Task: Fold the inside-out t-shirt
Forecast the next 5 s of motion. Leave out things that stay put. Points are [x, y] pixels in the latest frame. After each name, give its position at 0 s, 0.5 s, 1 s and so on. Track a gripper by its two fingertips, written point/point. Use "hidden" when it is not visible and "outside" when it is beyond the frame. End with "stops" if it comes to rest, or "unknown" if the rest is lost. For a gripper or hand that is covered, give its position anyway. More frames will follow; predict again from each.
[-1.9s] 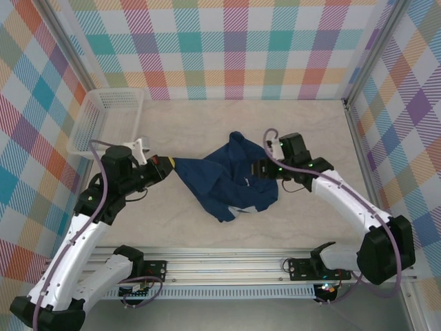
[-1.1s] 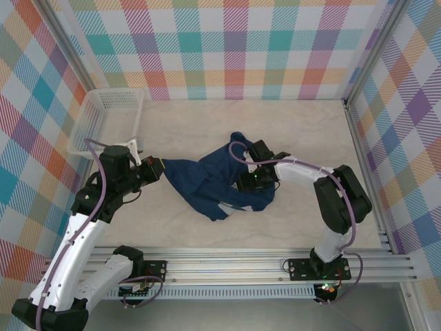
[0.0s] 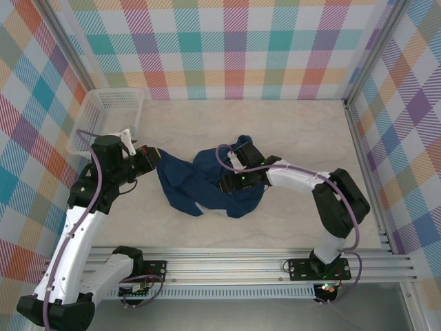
navy blue t-shirt: [213, 181] [213, 180] [210, 174] [207, 168] [212, 180] [214, 186] [214, 183] stops
robot's left gripper: [157, 152]/[157, 152] [157, 155]/[157, 154] [143, 147]/[144, 147] [129, 148]/[129, 148] [146, 179]/[146, 179] [145, 177]/[146, 177] [122, 166]/[122, 166] [123, 165]/[124, 165] [125, 164]/[125, 164] stops
robot's right gripper: [224, 186]/[235, 183] [227, 187]/[227, 187] [267, 144]/[267, 144] [281, 175]/[283, 176] [256, 192]/[269, 191] [262, 197]/[269, 196] [284, 184]/[287, 184] [278, 184]/[287, 185] [276, 184]/[285, 185] [284, 180]/[284, 180] [278, 160]/[278, 160]

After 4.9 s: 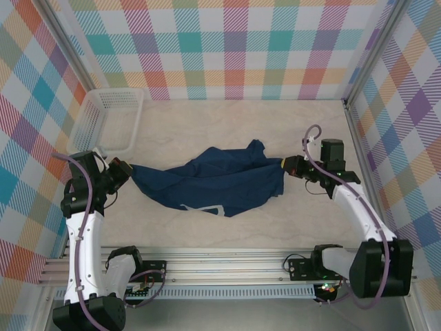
navy blue t-shirt: [215, 180] [216, 181] [217, 182] [217, 182] [215, 169] [211, 154] [208, 138] [209, 77] [210, 78] [218, 139] [223, 152]
robot's left gripper: [127, 167]/[128, 167] [126, 166]/[126, 166] [127, 167]/[127, 167] [127, 167]/[127, 167] [127, 167]/[127, 167] [78, 99]/[78, 99] [59, 78]/[59, 78] [61, 36]/[61, 36] [69, 36]/[70, 36] [165, 201]/[165, 201] [161, 198]/[161, 198]
robot's right gripper: [282, 163]/[282, 163] [276, 172]/[276, 172] [280, 196]/[286, 201] [269, 199]/[278, 203] [274, 199]/[274, 199] [338, 89]/[338, 89] [355, 92]/[355, 92] [329, 38]/[329, 38] [344, 31]/[344, 31] [299, 180]/[299, 180] [302, 175]/[302, 175]

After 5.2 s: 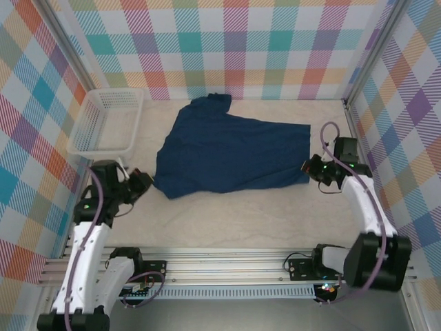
navy blue t-shirt: [223, 150] [181, 170] [210, 135] [226, 76] [220, 105] [221, 150] [224, 151] [227, 152] [227, 156] stops
robot's left gripper: [151, 179]/[151, 179] [34, 134]/[34, 134] [75, 51]/[75, 51] outside [160, 155]/[160, 155] [167, 196]/[167, 196] [166, 194]/[166, 194] [164, 197]/[164, 197] [169, 216]/[169, 216] [166, 214]/[166, 213] [165, 212]/[166, 212]
robot's right gripper: [304, 168]/[304, 168] [349, 127]/[349, 127] [343, 66]/[343, 66] outside [302, 141]/[302, 141] [296, 171]/[297, 172] [309, 179]/[310, 180] [320, 183]/[321, 183] [318, 182]/[326, 186] [219, 210]/[227, 207] [198, 217]/[207, 215]

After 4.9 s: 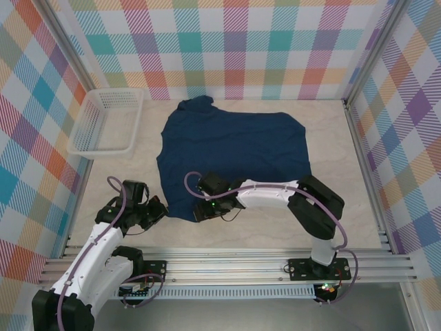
navy blue t-shirt: [227, 156] [227, 157] [227, 160] [227, 161] [227, 161] [227, 161] [229, 165] [229, 166] [226, 162] stops
robot's left gripper: [165, 212]/[166, 212] [165, 212]/[166, 212] [167, 214]/[167, 214] [174, 221]/[174, 221] [176, 223]/[176, 223] [176, 223]/[177, 222] [171, 217]/[179, 209] [176, 184]/[186, 179] [171, 171]/[180, 166] [168, 170]/[179, 164] [169, 189]/[180, 183]
robot's right gripper: [199, 216]/[208, 214] [203, 217]/[204, 217] [214, 226]/[214, 226] [222, 227]/[222, 227] [211, 228]/[218, 226] [218, 230]/[218, 230] [226, 233]/[233, 231] [220, 214]/[229, 211] [238, 199]/[247, 197] [286, 173]/[298, 176] [311, 191]/[321, 199]

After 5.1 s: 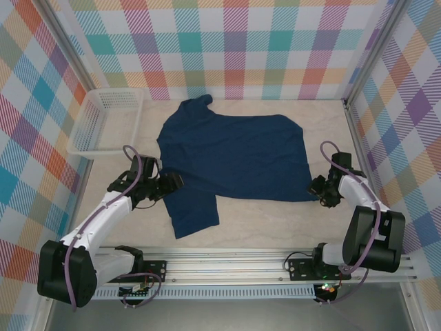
robot's left gripper: [169, 190]/[180, 183] [170, 190]/[181, 184] [169, 188]/[180, 182] [168, 188]/[180, 182] [164, 215]/[176, 208] [171, 235]/[182, 231] [174, 235]/[176, 234] [181, 229]/[181, 229] [175, 234]/[185, 231] [175, 236]/[181, 235] [178, 233]/[178, 233]
robot's right gripper: [311, 192]/[321, 200] [310, 193]/[318, 200] [311, 193]/[319, 201] [312, 198]/[316, 202] [315, 193]/[315, 193] [312, 190]/[312, 190] stops

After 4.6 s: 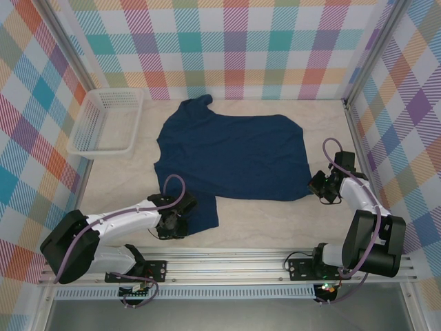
navy blue t-shirt: [225, 161] [226, 157] [226, 153] [227, 149] [226, 143] [225, 142] stops
robot's left gripper: [176, 235]/[179, 235] [177, 231]/[177, 231] [174, 208]/[174, 208] [176, 159]/[176, 159] [177, 135]/[177, 135] [168, 130]/[168, 130] [165, 128]/[165, 128] [168, 126]/[168, 126] [172, 128]/[172, 128] [174, 120]/[176, 119] [164, 141]/[173, 136]
robot's right gripper: [311, 188]/[312, 188] [312, 191]/[312, 191] [315, 186]/[315, 186] [315, 160]/[315, 160] [307, 148]/[307, 148] [306, 147]/[306, 147] [301, 141]/[301, 141] [300, 141]/[300, 141] [298, 141]/[301, 142] [296, 149]/[304, 151] [295, 161]/[304, 163]

